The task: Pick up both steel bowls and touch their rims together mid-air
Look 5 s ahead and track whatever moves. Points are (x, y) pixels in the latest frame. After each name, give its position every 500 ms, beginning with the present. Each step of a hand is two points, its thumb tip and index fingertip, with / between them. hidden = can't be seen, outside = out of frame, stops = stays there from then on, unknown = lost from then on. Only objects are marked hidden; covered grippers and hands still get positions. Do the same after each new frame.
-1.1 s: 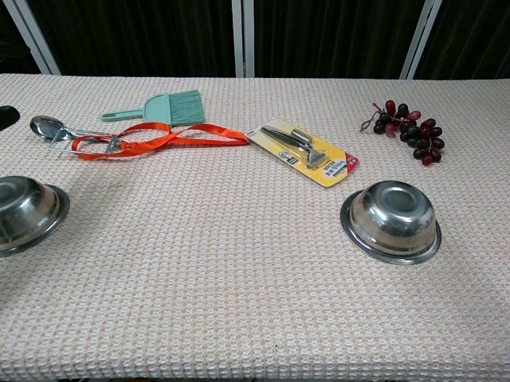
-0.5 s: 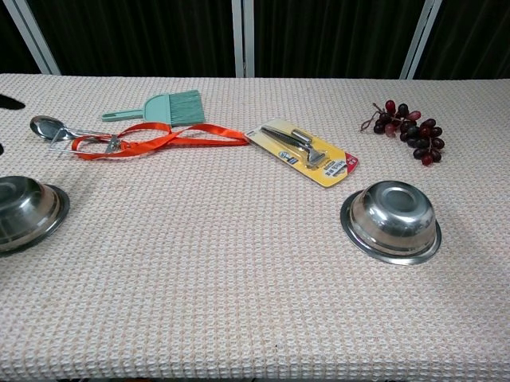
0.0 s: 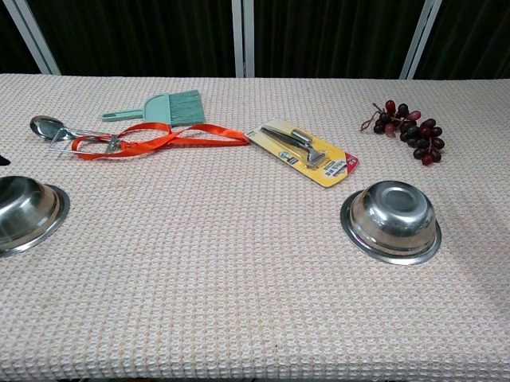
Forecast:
steel bowl: (15, 216) (15, 215) (14, 215) (12, 214) (6, 160) hidden hidden hidden hidden hidden hidden
steel bowl: (390, 222) (390, 222) (390, 222) (390, 222) (390, 222) (386, 221) (381, 216) (379, 210) (417, 51) hidden hidden
left robot hand: (0, 231)/(10, 162) (0, 243)/(20, 168) (0, 243)/(43, 169) (0, 236)/(47, 176) (0, 216)/(40, 157) outside outside outside outside outside outside
right robot hand: outside (502, 235)/(485, 134) (485, 236)/(455, 134) (477, 234)/(445, 132) (461, 232)/(421, 134) (423, 238)/(375, 152) (403, 239)/(357, 164) (397, 234)/(357, 168) (413, 71)/(418, 21) outside outside

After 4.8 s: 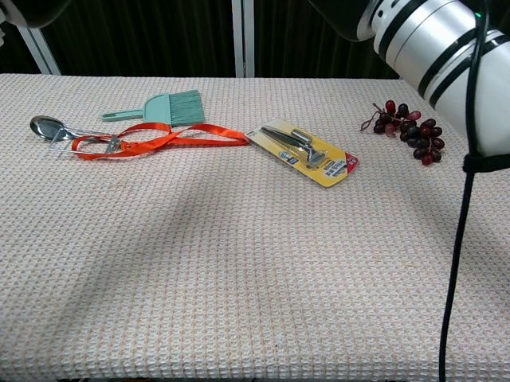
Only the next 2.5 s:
steel bowl: hidden hidden hidden hidden (0, 68) (32, 216)
steel bowl: hidden hidden hidden hidden (434, 0) (438, 177)
right robot hand: outside outside outside outside (434, 2)/(442, 0) (451, 206)/(432, 126)

